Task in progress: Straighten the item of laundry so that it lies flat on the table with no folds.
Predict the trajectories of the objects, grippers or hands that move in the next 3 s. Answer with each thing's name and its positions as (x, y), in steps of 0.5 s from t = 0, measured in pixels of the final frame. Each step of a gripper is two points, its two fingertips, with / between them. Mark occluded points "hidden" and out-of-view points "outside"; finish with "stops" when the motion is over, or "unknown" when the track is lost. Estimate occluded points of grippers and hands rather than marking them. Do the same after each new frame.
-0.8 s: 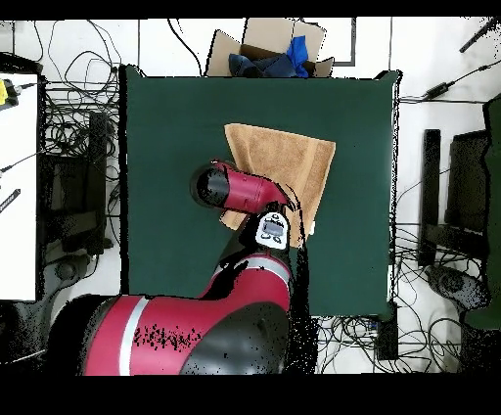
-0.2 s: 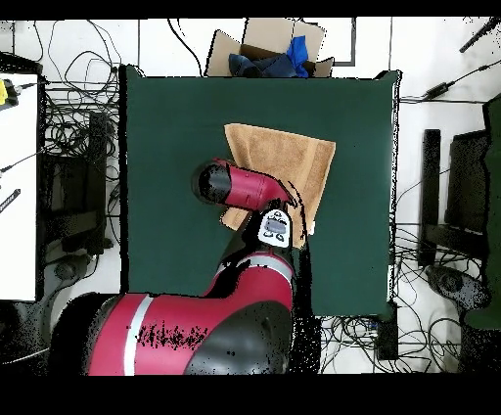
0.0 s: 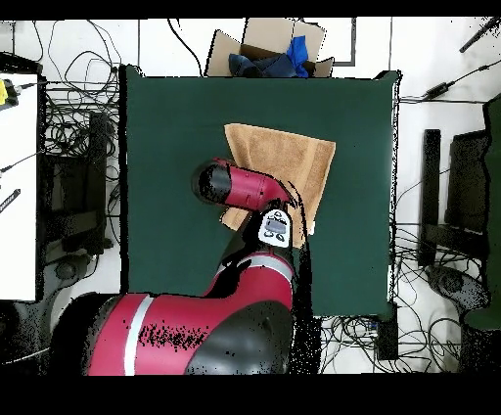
tan towel: (275, 183) (275, 183) (273, 179) (267, 174) (251, 164) (239, 157) (236, 156)
gripper: (229, 167)/(242, 172) (229, 165)/(241, 171) (224, 156)/(236, 163) (209, 139)/(221, 147) (188, 127)/(200, 135) (172, 119)/(184, 128) (179, 140)/(179, 140)

